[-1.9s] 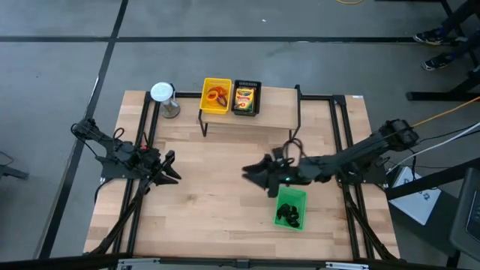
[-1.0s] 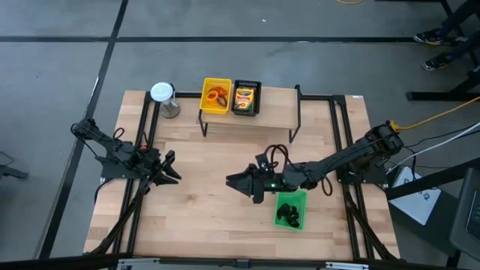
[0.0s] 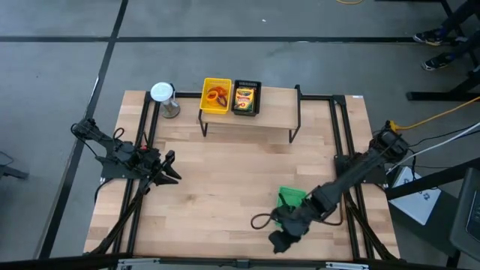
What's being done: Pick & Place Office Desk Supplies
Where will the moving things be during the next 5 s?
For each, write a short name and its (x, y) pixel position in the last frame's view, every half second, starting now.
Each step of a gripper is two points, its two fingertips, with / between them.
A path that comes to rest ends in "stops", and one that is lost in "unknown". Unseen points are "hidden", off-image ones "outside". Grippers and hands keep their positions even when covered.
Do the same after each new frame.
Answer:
robot's right gripper: (273, 250)/(279, 246) (253, 239)/(257, 236) (234, 215)/(234, 210) (256, 194)/(258, 184) (278, 234)/(281, 224) (285, 235)/(288, 227) (280, 227)/(284, 218) (281, 229)/(284, 221) (277, 222)/(281, 213) (281, 237)/(284, 228) (280, 241)/(283, 232)

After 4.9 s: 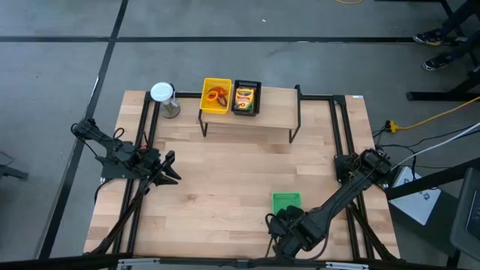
green basket with black items: (287, 213) (287, 213) (292, 214) (292, 197) (280, 169) (274, 137) (278, 122) (284, 111) (288, 103) (284, 102) (281, 102)
robot's right gripper: (280, 241)/(283, 232) (280, 240)/(283, 232) (284, 232)/(285, 231) (284, 214)/(285, 214) (274, 188)/(274, 187) (270, 155)/(270, 155) (272, 130)/(272, 129) (290, 122)/(290, 122) (283, 115)/(283, 114) (280, 110)/(280, 110) (277, 113)/(277, 113)

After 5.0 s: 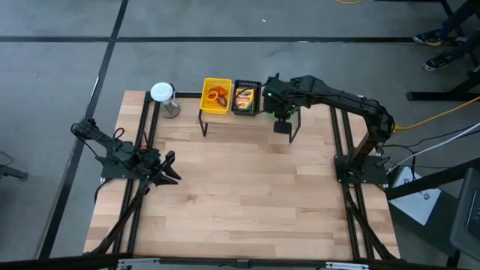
robot's right gripper: (277, 113)/(277, 113) (276, 114)/(276, 114) (276, 117)/(277, 110) (276, 111)/(278, 102) (260, 110)/(264, 99) (260, 168)/(261, 155) (292, 180)/(287, 165) (334, 166)/(326, 154) (332, 172)/(325, 161) (311, 179)/(306, 170) (313, 193)/(307, 183)

